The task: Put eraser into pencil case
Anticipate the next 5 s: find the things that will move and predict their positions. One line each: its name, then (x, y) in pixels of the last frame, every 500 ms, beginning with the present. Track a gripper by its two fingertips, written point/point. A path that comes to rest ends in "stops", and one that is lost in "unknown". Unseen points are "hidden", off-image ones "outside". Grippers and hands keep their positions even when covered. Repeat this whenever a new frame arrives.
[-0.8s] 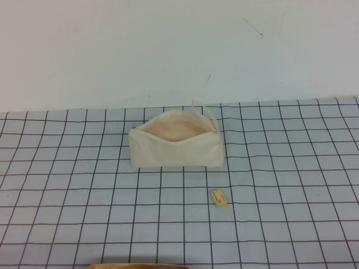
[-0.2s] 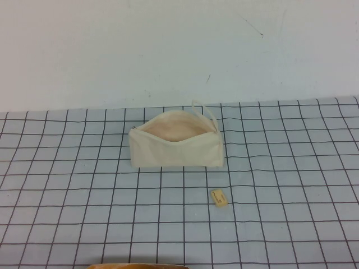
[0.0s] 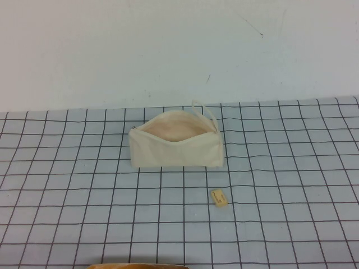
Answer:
small yellow eraser: (219, 198) (219, 198) (219, 198) (219, 198) (219, 198) (219, 198) (219, 198) (220, 199) (215, 184) hidden hidden
robot's right gripper: outside outside outside outside (356, 169)/(356, 169) (280, 205)/(281, 204) (227, 206)/(243, 191) (212, 202)/(227, 189) (210, 189)/(216, 183) (174, 121)/(181, 114) (169, 117)/(183, 106)

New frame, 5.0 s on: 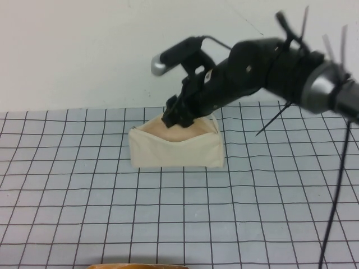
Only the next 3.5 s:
robot's right gripper: (169, 117)/(183, 106) (234, 74)/(234, 74) (347, 148)/(347, 148) outside outside outside outside outside

